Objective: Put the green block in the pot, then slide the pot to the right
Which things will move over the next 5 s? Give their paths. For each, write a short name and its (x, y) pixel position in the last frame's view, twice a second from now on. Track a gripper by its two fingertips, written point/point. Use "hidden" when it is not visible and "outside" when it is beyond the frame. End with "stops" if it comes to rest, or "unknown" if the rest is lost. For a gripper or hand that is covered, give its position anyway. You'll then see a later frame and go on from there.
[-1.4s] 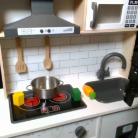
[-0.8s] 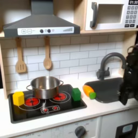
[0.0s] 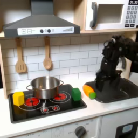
gripper: (100, 90)/(111, 88) (87, 87)/(97, 85) (76, 84)/(87, 83) (71, 85)/(82, 84) (70, 87)/(80, 86) (69, 90)/(80, 89) (69, 94)/(79, 92) (69, 96)/(79, 95) (71, 98)/(81, 97) (71, 98)/(80, 97) (74, 98)/(79, 98)

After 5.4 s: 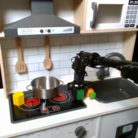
green block: (80, 94) (73, 87) (66, 81) (59, 75) (54, 76) (50, 79) (45, 85) (41, 90) (42, 90) (44, 89) (49, 89)
silver metal pot: (45, 87) (45, 87) (45, 87) (45, 87) (45, 87) (45, 87) (45, 87) (45, 87) (46, 87) (49, 87) (54, 88)
gripper: (75, 96)/(80, 96) (71, 86)/(76, 85) (62, 75)/(68, 75) (52, 74)/(58, 74) (48, 76)/(53, 76) (44, 79)/(49, 78) (41, 79)/(51, 79) (41, 80)/(52, 80) (42, 84)/(52, 83) (47, 86)/(58, 86) (51, 86)/(61, 86)

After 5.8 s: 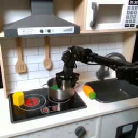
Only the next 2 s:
green block: (55, 89) (58, 89) (60, 89) stops
silver metal pot: (61, 88) (64, 88) (65, 88) stops
gripper: (59, 86)/(70, 86) (62, 86)/(73, 86) stops

